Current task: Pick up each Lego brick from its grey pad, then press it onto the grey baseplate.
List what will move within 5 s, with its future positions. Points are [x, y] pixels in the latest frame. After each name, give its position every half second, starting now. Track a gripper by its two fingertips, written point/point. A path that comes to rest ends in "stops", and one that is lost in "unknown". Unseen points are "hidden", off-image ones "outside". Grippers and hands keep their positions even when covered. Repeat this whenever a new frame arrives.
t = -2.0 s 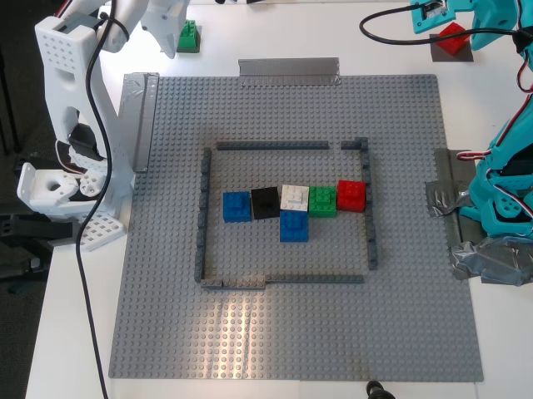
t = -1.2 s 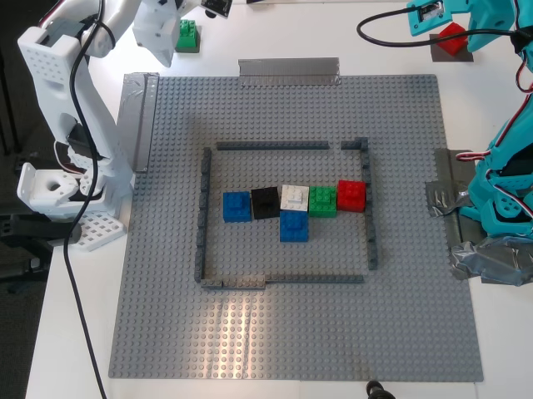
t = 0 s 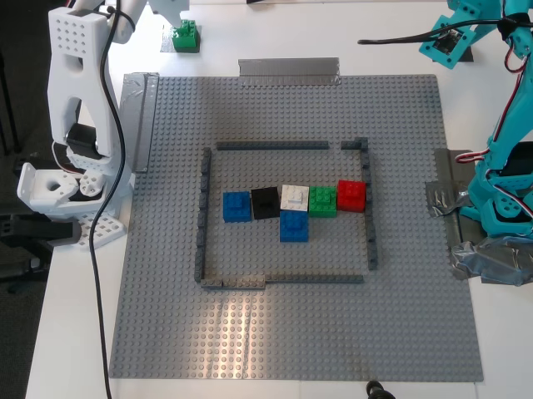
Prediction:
green Lego brick: [186, 36] [186, 36] [186, 36] [185, 33] [184, 29] [186, 31] [193, 41] [226, 81] [259, 121] [280, 152] [285, 167]
robot's left gripper: [462, 46]/[462, 46] [474, 24]/[462, 18] [480, 40]/[465, 32] [465, 40]/[451, 30] [461, 29]/[448, 18] [459, 33]/[446, 23] [459, 35]/[446, 25] [458, 33]/[445, 23] [460, 38]/[447, 28] [458, 37]/[446, 26] [461, 36]/[457, 32]
robot's right gripper: [180, 27]/[181, 18] [182, 32]/[184, 15] [184, 36]/[185, 22] [184, 34]/[184, 28] [182, 23]/[183, 16] [181, 24]/[182, 17] [187, 45]/[191, 37] [205, 107]/[213, 101] [244, 140]/[253, 136] [276, 150]/[284, 147] [278, 165]/[287, 164]

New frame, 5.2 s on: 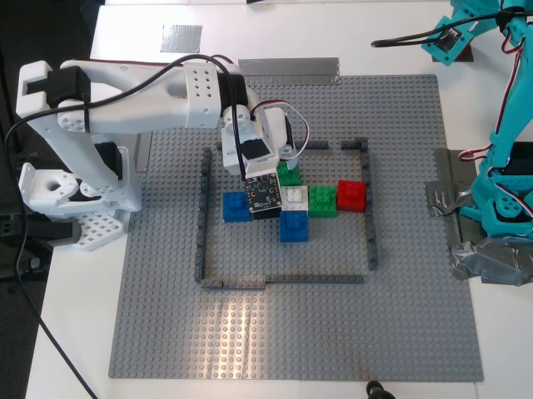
red Lego brick: [454, 42] [460, 42] [435, 68] [398, 110] [365, 171] [348, 224] [335, 250] [303, 262] [298, 262] [295, 249] [298, 256]
robot's left gripper: [462, 36]/[457, 32] [471, 38]/[465, 34] [440, 60]/[433, 57] [403, 104]/[395, 103] [367, 162]/[359, 163] [357, 222]/[348, 222] [340, 243]/[331, 243] [309, 258]/[301, 257] [301, 266]/[292, 264] [295, 249]/[287, 247] [298, 259]/[290, 258]
robot's right gripper: [277, 170]/[286, 168] [278, 176]/[287, 174] [277, 177]/[297, 174] [259, 170]/[284, 166] [231, 119]/[233, 118] [198, 55]/[198, 55] [164, 36]/[164, 36] [153, 33]/[153, 33] [163, 30]/[163, 30] [167, 38]/[167, 38] [163, 39]/[163, 38]

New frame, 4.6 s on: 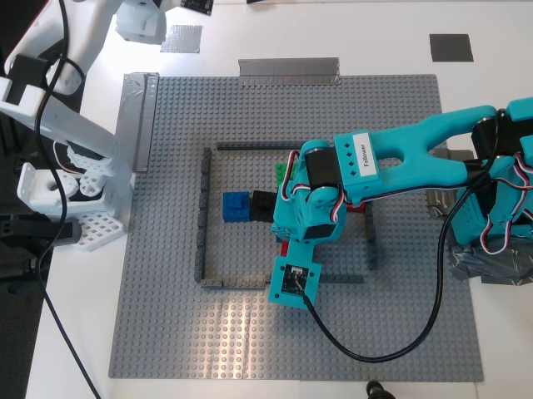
red Lego brick: [295, 248] [299, 258] [297, 251] [296, 247] [299, 250] [297, 250] stops
robot's left gripper: [295, 249]/[287, 247] [298, 262]/[290, 260] [297, 255]/[289, 253] [296, 248]/[288, 247] [298, 250]/[290, 249] [295, 251]/[288, 250] [293, 252]/[285, 251] [296, 252]/[279, 250] [300, 236]/[282, 233] [377, 27]/[377, 27] [463, 15]/[463, 15]

